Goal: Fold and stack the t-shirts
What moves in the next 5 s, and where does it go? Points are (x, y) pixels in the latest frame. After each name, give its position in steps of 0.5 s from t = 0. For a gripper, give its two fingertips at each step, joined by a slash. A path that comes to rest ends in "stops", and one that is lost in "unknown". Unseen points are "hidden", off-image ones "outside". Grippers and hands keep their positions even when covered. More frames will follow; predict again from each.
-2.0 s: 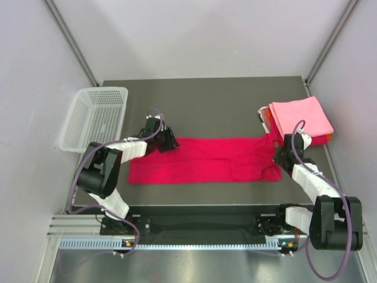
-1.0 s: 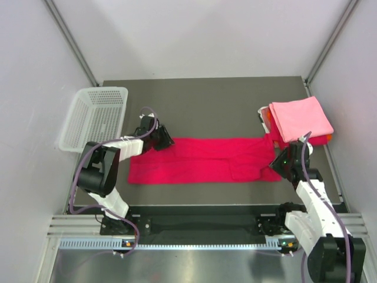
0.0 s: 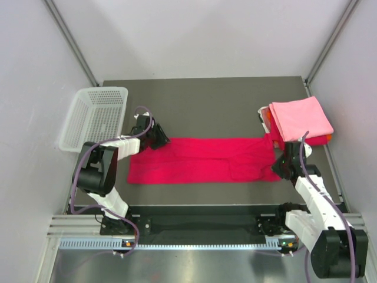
red t-shirt: (206, 160) (206, 160) (206, 160) (204, 160) (200, 159) (193, 155) (190, 141) (190, 137) (190, 137) (190, 137) (199, 143)
robot's left gripper: (164, 145)/(169, 142) (162, 144)/(167, 141) (157, 147)/(163, 144) (153, 151)/(160, 147) (151, 149)/(158, 146) (151, 149)/(158, 146) (152, 151)/(159, 147) (169, 154)/(177, 154) (171, 177)/(177, 179) (171, 176)/(175, 177) (197, 181)/(197, 181)
robot's right gripper: (274, 169)/(274, 169) (278, 175)/(279, 176) (276, 173)/(280, 178) (263, 175)/(268, 179) (258, 164)/(262, 167) (243, 141)/(247, 143) (228, 102)/(236, 106) (230, 108)/(241, 112) (233, 122)/(244, 126) (232, 121)/(243, 125) (242, 122)/(252, 127)

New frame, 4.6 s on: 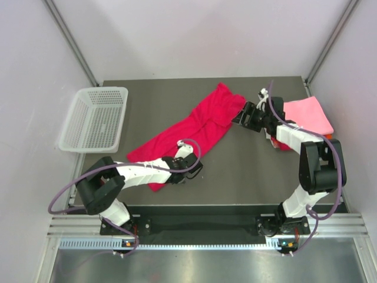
red t-shirt: (190, 137) (202, 146) (214, 150) stops
robot's left gripper: (175, 177)/(175, 177) (217, 182)/(217, 182) (223, 178)/(238, 181) (188, 148)/(200, 145) (180, 135)/(190, 130) (178, 135)/(188, 131) (169, 144)/(181, 140) (169, 166)/(181, 163) (176, 185)/(187, 184) (175, 198)/(185, 197) (180, 202)/(186, 201)
robot's right gripper: (232, 121)/(243, 125) (247, 122)/(258, 128) (250, 120)/(260, 127) (241, 117)/(250, 123) (234, 104)/(242, 109) (228, 93)/(236, 97) (233, 95)/(249, 100) (231, 141)/(246, 143) (233, 189)/(242, 190) (232, 203)/(240, 204) (233, 205)/(238, 206)

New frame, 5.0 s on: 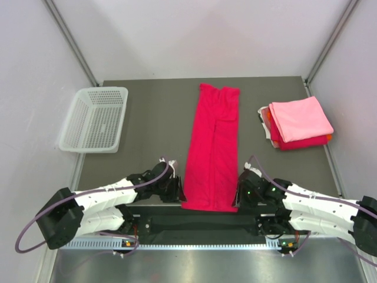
red t-shirt: (213, 150) (213, 150) (214, 143) (216, 135) (216, 128) (216, 123) stops
robot's left gripper: (180, 201)/(186, 201) (184, 204)/(184, 204) (190, 194)/(190, 194) (191, 166)/(191, 166) (192, 138)/(192, 138) (194, 121)/(194, 121) (185, 125)/(197, 117) (183, 147)/(191, 143) (182, 156)/(190, 153) (189, 155)/(194, 152) (193, 155)/(193, 155)
robot's right gripper: (233, 205)/(238, 206) (233, 204)/(233, 204) (234, 193)/(234, 193) (244, 169)/(244, 169) (240, 143)/(240, 143) (238, 124)/(238, 124) (233, 120)/(246, 125) (238, 158)/(244, 161) (235, 154)/(238, 155) stops

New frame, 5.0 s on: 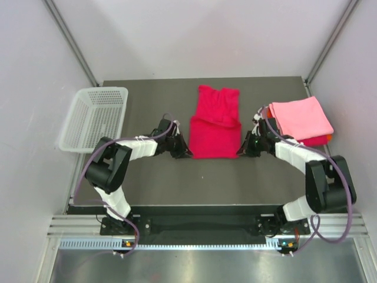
red t-shirt: (216, 123) (219, 123) (219, 140) (218, 137) (218, 129) stops
stack of folded shirts: (297, 123) (297, 123) (297, 123) (297, 123) (297, 123) (297, 123) (297, 123) (297, 123) (297, 123) (287, 122) (284, 121)
robot's left gripper: (192, 155)/(192, 155) (192, 143)/(192, 143) (194, 160)/(194, 160) (194, 136)/(194, 136) (196, 111)/(196, 111) (184, 117)/(197, 109) (183, 125)/(196, 119) (178, 137)/(191, 132) (174, 137)/(187, 132) stops
robot's right gripper: (237, 153)/(237, 153) (243, 141)/(243, 141) (249, 158)/(249, 158) (246, 136)/(246, 136) (244, 113)/(244, 113) (245, 111)/(259, 115) (251, 120)/(260, 118) (259, 125)/(267, 122) (266, 126)/(266, 126) (254, 121)/(255, 120) (239, 110)/(250, 108)

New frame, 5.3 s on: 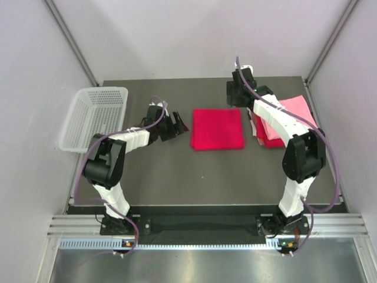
red t-shirt: (217, 130) (217, 130) (217, 130) (216, 133) (220, 132) (249, 127) (282, 122) (289, 116) stops
robot's left gripper: (175, 136)/(188, 130) (183, 125)/(195, 119) (194, 122)/(203, 118) (203, 120)/(203, 120) (200, 128)/(200, 128) (225, 124)/(225, 124) (270, 118)/(270, 118) (272, 101)/(273, 101) (240, 105)/(257, 104) (177, 107)/(197, 105) (150, 144)/(170, 142)
robot's right gripper: (232, 103)/(246, 102) (228, 116)/(242, 117) (229, 120)/(241, 121) (228, 119)/(229, 119) (230, 117)/(230, 117) (265, 111)/(265, 111) (311, 105)/(312, 105) (308, 95)/(309, 95) (300, 87)/(317, 98) (274, 106)/(295, 111) (253, 142)/(274, 142)

